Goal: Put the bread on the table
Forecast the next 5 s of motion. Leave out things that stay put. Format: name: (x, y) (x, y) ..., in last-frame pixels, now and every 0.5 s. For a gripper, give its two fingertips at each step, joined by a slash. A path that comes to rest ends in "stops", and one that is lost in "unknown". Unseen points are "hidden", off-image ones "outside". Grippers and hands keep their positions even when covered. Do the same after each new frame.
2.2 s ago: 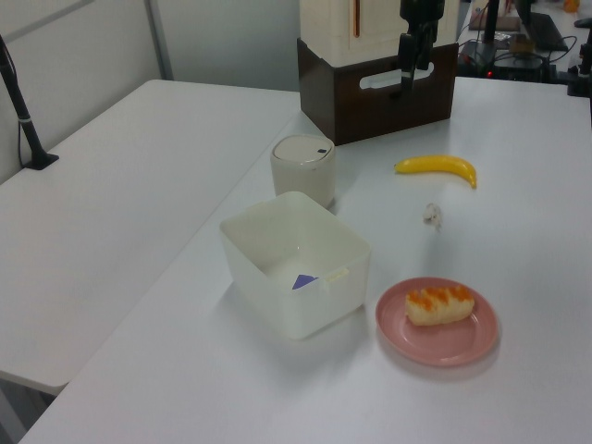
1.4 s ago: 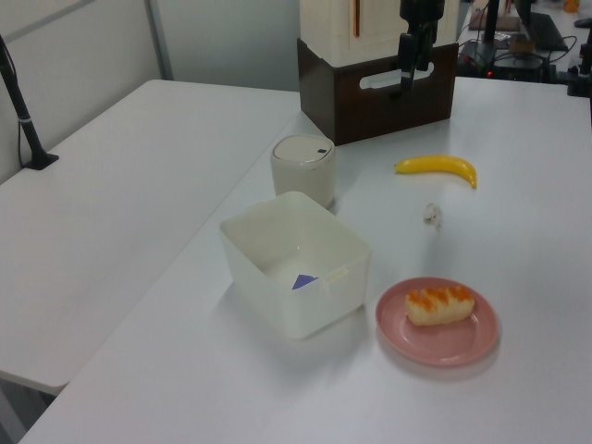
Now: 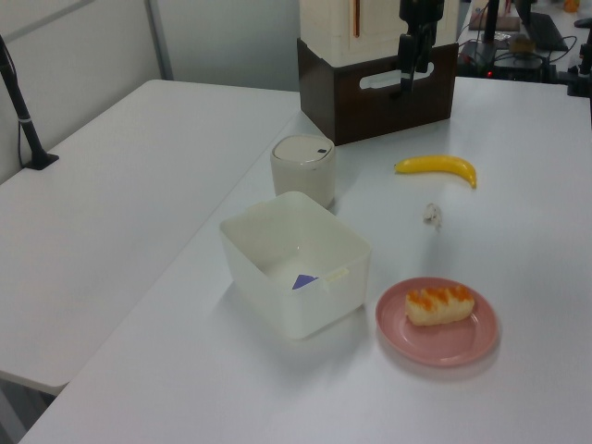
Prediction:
bread roll with orange topping: (440, 305) (440, 305) (440, 305) (440, 305) (440, 305) (440, 305) (440, 305) (441, 306) (440, 307) (434, 298) (425, 261)
gripper: (421, 73)/(407, 91) (421, 76)/(408, 94) (429, 107)/(420, 126) (438, 158)/(437, 182) (456, 209)/(464, 237) (458, 250)/(472, 281) (448, 272)/(462, 303) (441, 284)/(456, 315) (438, 305)/(448, 326) (431, 303)/(438, 318) (429, 257)/(435, 272)

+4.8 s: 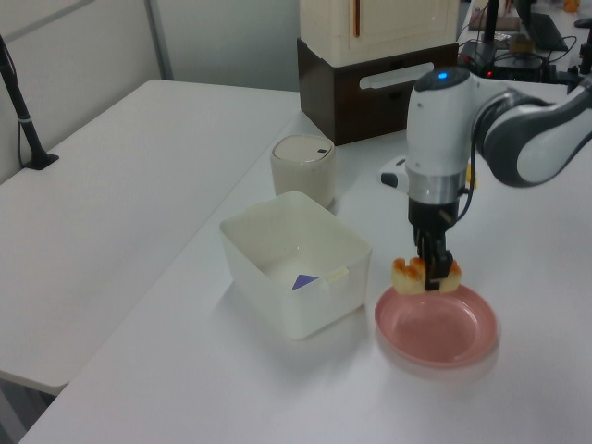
bread roll with orange topping: (426, 276) (421, 228) (419, 206) (423, 212) (426, 228) (430, 236) (433, 241) stops
gripper: (426, 274)/(432, 289) (423, 228)/(425, 242) (422, 206)/(423, 218) (427, 210)/(427, 222) (429, 228)/(431, 241) (428, 218)/(433, 244) (423, 200)/(425, 225) (426, 132)/(418, 154) (425, 84)/(409, 102) (424, 75)/(406, 91) (425, 78)/(410, 95)

